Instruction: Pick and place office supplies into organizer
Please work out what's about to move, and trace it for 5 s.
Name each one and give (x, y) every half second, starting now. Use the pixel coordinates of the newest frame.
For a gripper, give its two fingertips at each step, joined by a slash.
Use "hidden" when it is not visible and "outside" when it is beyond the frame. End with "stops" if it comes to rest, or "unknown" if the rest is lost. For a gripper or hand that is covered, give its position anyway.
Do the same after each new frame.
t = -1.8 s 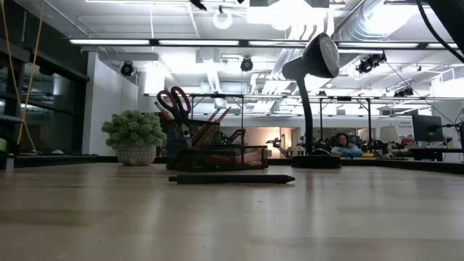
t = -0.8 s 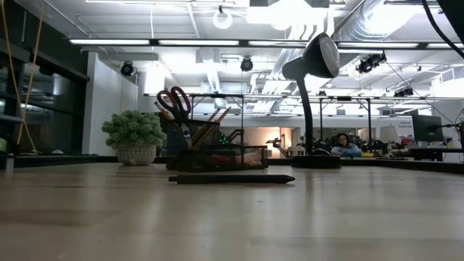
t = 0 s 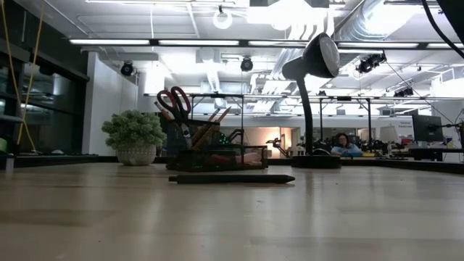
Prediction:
black pen: hidden hidden hidden hidden hidden hidden hidden hidden hidden (211, 76) (206, 91)
robot's left gripper: outside outside outside outside outside outside outside outside (208, 8)/(208, 8) (219, 55)/(220, 54) (216, 84)/(217, 83)
robot's right gripper: outside outside outside outside outside outside outside (244, 24)/(244, 26) (265, 27)/(265, 27) (266, 7)/(266, 7) (265, 9)/(265, 9)

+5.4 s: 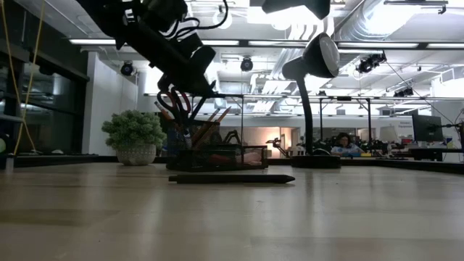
black pen: (200, 106) (200, 107) (199, 109) (200, 117) (203, 127) (205, 133) stops
robot's left gripper: (210, 94)/(211, 94) (210, 95)/(211, 95) (207, 100)/(209, 100) (207, 100)/(209, 99) (206, 100)/(209, 99) (210, 100)/(212, 99) (215, 74)/(217, 72) (209, 43)/(209, 40) (197, 83)/(196, 80) (199, 98)/(197, 96) (223, 115)/(220, 109)
robot's right gripper: (263, 10)/(263, 10) (258, 11)/(258, 11) (258, 11)/(258, 11) (258, 11)/(258, 12) (258, 11)/(258, 11) (259, 13)/(259, 13) (280, 36)/(280, 36) (319, 42)/(319, 42) (315, 56)/(315, 56) (321, 51)/(321, 51) (318, 52)/(318, 52)

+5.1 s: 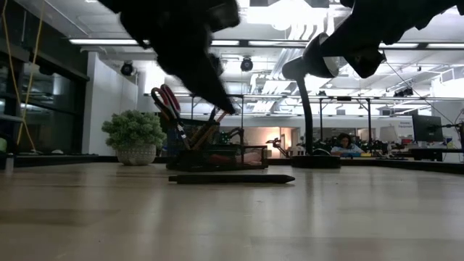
robot's left gripper: (232, 113)/(228, 108) (233, 130)/(228, 128) (216, 158)/(212, 157) (217, 159)/(217, 159) (215, 158)/(216, 159) (213, 171)/(214, 173) (208, 177)/(210, 178) (207, 180)/(207, 182) (202, 187)/(202, 188) stops
robot's right gripper: (318, 51)/(318, 52) (318, 49)/(318, 49) (317, 43)/(316, 48) (313, 36)/(312, 42) (313, 36)/(312, 42) (312, 36)/(311, 42) (312, 36)/(311, 41) (312, 36)/(311, 41) (313, 35)/(312, 40) outside outside

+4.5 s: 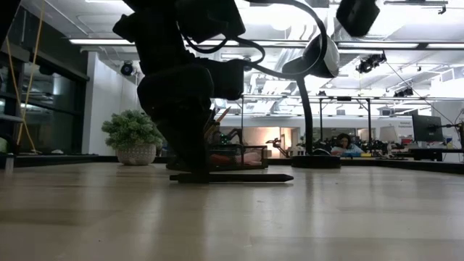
black pen: (232, 178) (232, 178) (232, 178) (239, 170) (222, 159) (220, 115) (202, 77) (200, 75) (197, 79) (187, 99) (188, 105)
robot's left gripper: (199, 189)/(199, 190) (200, 189)/(200, 190) (200, 189)/(200, 190) (214, 172)/(214, 173) (202, 154)/(201, 155) (204, 111)/(202, 111) (185, 74)/(184, 74) (183, 60)/(182, 61) (191, 63)/(189, 64) (184, 79)/(182, 79) (186, 89)/(184, 90)
robot's right gripper: outside outside (326, 13)/(325, 15) (327, 26)/(327, 28) (333, 43)/(333, 44) (343, 35)/(343, 36) (345, 33)/(345, 34) (334, 32)/(334, 34) (333, 31)/(333, 32) (333, 30)/(333, 31) (332, 26)/(332, 28)

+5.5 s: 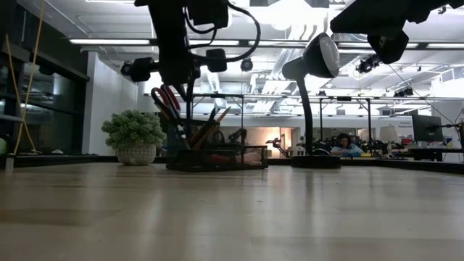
black pen: (189, 110) (196, 123) (202, 133) stops
robot's left gripper: (187, 98)/(185, 98) (194, 99)/(181, 101) (207, 78)/(198, 84) (238, 52)/(235, 54) (263, 35)/(262, 35) (285, 30)/(285, 30) (235, 41)/(235, 41) (178, 46)/(178, 46) (150, 49)/(150, 49) (138, 34)/(138, 34) (126, 37)/(126, 37)
robot's right gripper: (331, 25)/(331, 27) (331, 25)/(331, 27) (332, 29)/(332, 31) (337, 43)/(337, 45) (339, 46)/(338, 48) (340, 50)/(340, 51) (340, 50)/(340, 52) (332, 56)/(332, 57) (336, 56)/(336, 57) stops

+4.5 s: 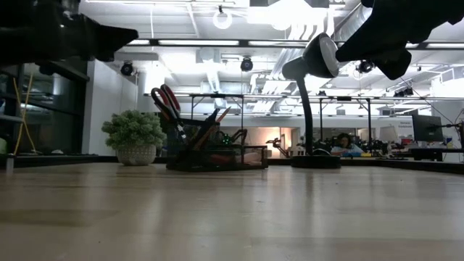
robot's left gripper: (138, 34)/(138, 34) (126, 37)/(126, 37) (115, 45)/(115, 45) (112, 53)/(112, 53) stops
robot's right gripper: (336, 56)/(336, 57) (337, 56)/(337, 57) (337, 57)/(337, 59) (338, 60)/(338, 61) (342, 68)/(342, 69) (338, 81)/(338, 81) (335, 85)/(335, 85) (336, 76)/(336, 76) (356, 64)/(356, 64) (365, 56)/(365, 56) (372, 56)/(372, 56)

